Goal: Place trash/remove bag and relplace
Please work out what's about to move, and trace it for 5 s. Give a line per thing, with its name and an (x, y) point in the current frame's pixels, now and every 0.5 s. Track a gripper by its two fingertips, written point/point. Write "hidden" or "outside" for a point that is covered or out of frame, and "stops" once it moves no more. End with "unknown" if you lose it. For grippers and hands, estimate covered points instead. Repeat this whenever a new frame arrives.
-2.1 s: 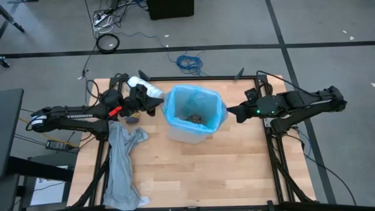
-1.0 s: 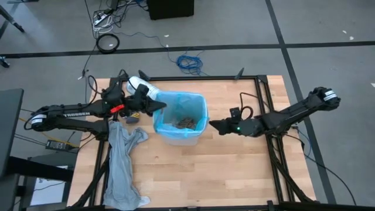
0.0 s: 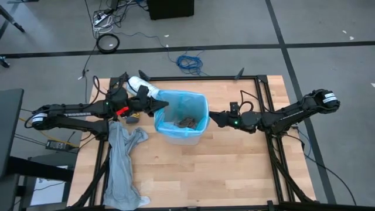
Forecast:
blue plastic trash bag: (182, 113) (183, 112) (185, 111) (186, 108) (188, 103) (189, 100) (189, 99) (190, 98) (190, 96) (189, 94) (189, 93)
white plastic bin: (182, 118) (182, 117) (183, 116) (184, 115) (186, 114) stops
robot's left gripper: (169, 104)/(169, 104) (171, 104)/(171, 104) (171, 102)/(171, 101) (170, 100)/(170, 99) (166, 93)/(166, 93) (158, 81)/(157, 81) (155, 78)/(155, 77) (156, 79)/(156, 78) (154, 76)/(154, 76) (145, 59)/(145, 59) (140, 52)/(140, 52)
robot's right gripper: (206, 112)/(208, 112) (201, 112)/(202, 112) (203, 108)/(203, 108) (210, 102)/(210, 102) (213, 95)/(213, 95) (218, 80)/(218, 80) (220, 79)/(221, 78) (218, 89)/(220, 88) (223, 102)/(223, 102) (238, 85)/(238, 85) (245, 80)/(245, 80)

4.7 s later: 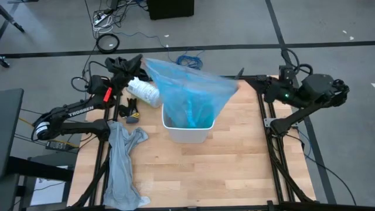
blue plastic trash bag: (189, 93) (188, 93) (187, 94) (186, 94) (184, 94) (183, 94) stops
robot's left gripper: (142, 55)/(142, 55) (141, 53)/(141, 53) (142, 54)/(142, 54) (142, 54)/(142, 54) (140, 57)/(140, 57) (130, 46)/(130, 46) (131, 46)/(131, 46) stops
robot's right gripper: (245, 79)/(245, 79) (235, 93)/(236, 93) (231, 95)/(234, 93) (224, 95)/(227, 93) (227, 86)/(227, 86) (256, 50)/(256, 50) (233, 81)/(235, 79) (215, 71)/(220, 68) (215, 71)/(220, 68) (212, 74)/(216, 72) (208, 79)/(212, 76)

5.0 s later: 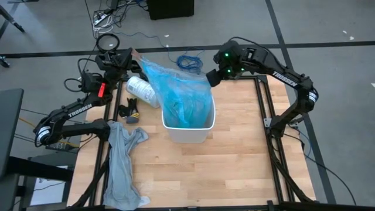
robot's right gripper: (208, 79)/(212, 76) (212, 83)/(212, 83) (214, 76)/(215, 76) (208, 76)/(214, 73) (206, 83)/(210, 81) (206, 86)/(207, 86) (206, 76)/(206, 76) (215, 80)/(215, 76) (212, 86)/(211, 77) (208, 87)/(207, 79) (206, 92)/(204, 86)

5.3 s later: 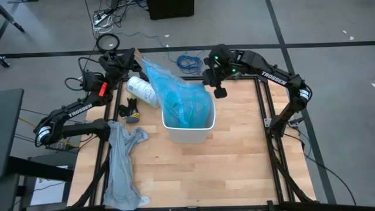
blue plastic trash bag: (179, 97) (181, 90) (184, 85) (178, 85) (158, 90) (125, 98) (71, 135) (66, 150) (133, 128) (154, 153) (162, 182)
robot's left gripper: (135, 48)/(134, 48) (135, 49)/(135, 49) (136, 50)/(135, 50) (120, 38)/(119, 38) (75, 30)/(74, 31) outside outside (42, 75)/(41, 76) (134, 81)/(133, 81) (138, 118)/(138, 118) (130, 120)/(129, 120)
robot's right gripper: (202, 85)/(202, 85) (202, 66)/(202, 66) (211, 39)/(211, 39) (235, 26)/(235, 26) (221, 47)/(221, 47) (205, 57)/(206, 55) (182, 82)/(183, 80) (162, 112)/(163, 109) (183, 99)/(184, 96) (181, 151)/(181, 148) (212, 170)/(215, 167)

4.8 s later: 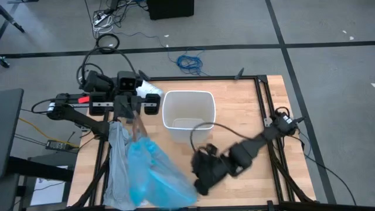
blue plastic trash bag: (157, 176) (164, 181) (167, 178) (158, 174) (146, 163) (143, 156) (145, 157) (145, 159) (144, 160) stops
robot's left gripper: (133, 117)/(133, 117) (141, 133)/(140, 134) (162, 139)/(162, 139) (112, 130)/(111, 130) (98, 129)/(98, 129) (105, 132)/(105, 132) (105, 133)/(104, 133) (99, 140)/(99, 140) stops
robot's right gripper: (192, 171)/(193, 167) (207, 176)/(208, 175) (219, 172)/(220, 171) (208, 164)/(211, 155) (189, 165)/(191, 152) (188, 154)/(193, 143) (179, 142)/(184, 134) (185, 145)/(191, 137) (183, 151)/(188, 144) (181, 155)/(185, 149) (180, 161)/(184, 156)

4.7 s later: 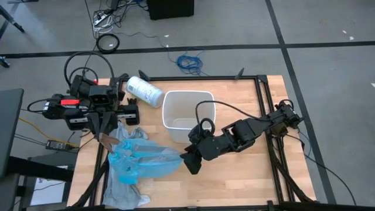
robot's left gripper: (99, 140)/(99, 140) (99, 140)/(99, 140) (99, 139)/(99, 139) (100, 139)/(99, 139) (100, 139)/(99, 139) (100, 139)/(99, 139) (100, 139)/(99, 139) (102, 137)/(101, 137) (112, 137)/(111, 138) stops
robot's right gripper: (181, 156)/(185, 150) (180, 162)/(184, 158) (174, 157)/(177, 153) (177, 164)/(180, 160) (176, 167)/(179, 164) (176, 172)/(179, 169) (177, 169)/(177, 169) (182, 145)/(182, 145) (192, 156)/(194, 153) (187, 154)/(192, 149) (181, 164)/(185, 159)

